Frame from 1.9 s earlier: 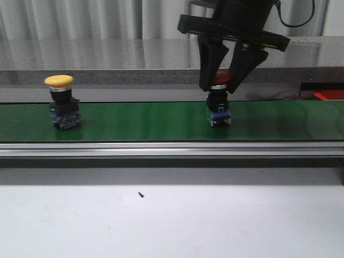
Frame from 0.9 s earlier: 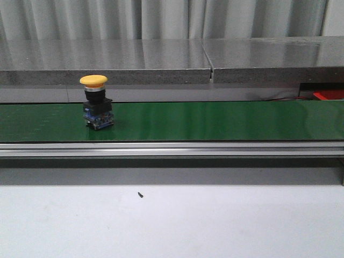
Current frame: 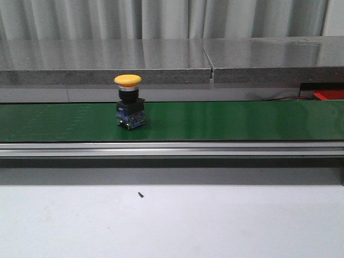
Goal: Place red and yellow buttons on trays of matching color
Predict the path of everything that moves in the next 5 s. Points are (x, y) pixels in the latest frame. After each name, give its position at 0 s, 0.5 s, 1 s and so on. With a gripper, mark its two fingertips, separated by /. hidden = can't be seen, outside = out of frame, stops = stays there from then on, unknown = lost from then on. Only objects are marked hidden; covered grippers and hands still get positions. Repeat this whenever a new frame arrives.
yellow push button: (130, 102) (147, 102) (163, 102) (182, 102) (199, 102) (218, 101) (236, 101) (252, 101) (270, 101) (310, 99) hidden
robot's right gripper: outside outside outside outside outside (330, 51)/outside (287, 82)/(310, 77) (263, 93)/(289, 90) (256, 94)/(275, 91) (269, 81)/(285, 80) outside

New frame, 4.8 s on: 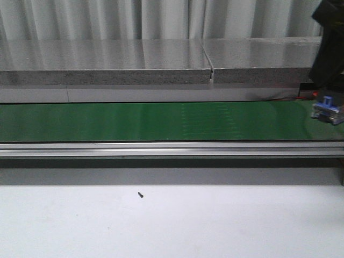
robot's right gripper: (318, 77)/(337, 78) outside outside outside outside outside outside outside outside outside outside

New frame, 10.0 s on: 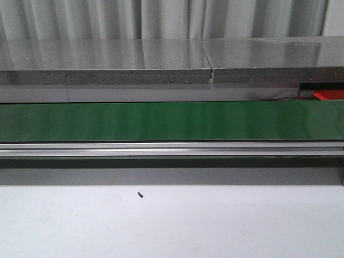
yellow push button with yellow tab: hidden hidden hidden (8, 103) (24, 103) (40, 103) (56, 103) (72, 103) (90, 103) (106, 103) (123, 103)

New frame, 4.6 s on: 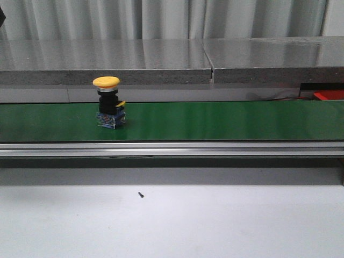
yellow push button with yellow tab: (110, 103) (126, 103) (144, 102) (159, 102) (175, 102) (193, 102) (210, 101) (237, 74) (305, 37) hidden hidden
red push button with yellow tab: hidden hidden (0, 106) (4, 104) (16, 104) (34, 103) (50, 103) (67, 103) (84, 103) (101, 103) (120, 103)
robot's right gripper: outside outside outside outside (287, 24)/(323, 22) (232, 60)/(253, 56) (207, 94)/(224, 87) (214, 84)/(225, 83) (288, 11)/(304, 14) outside outside

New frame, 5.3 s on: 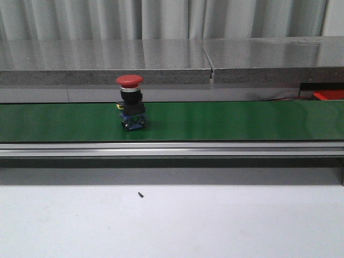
red push button with yellow tab: (132, 103) (150, 102) (167, 102) (183, 102) (200, 102) (217, 102) (236, 102) (278, 82) (327, 57) hidden hidden
robot's right gripper: outside outside outside outside outside (335, 58)/outside (254, 96)/(283, 91) (240, 109)/(257, 107) (294, 67)/(313, 66) outside outside

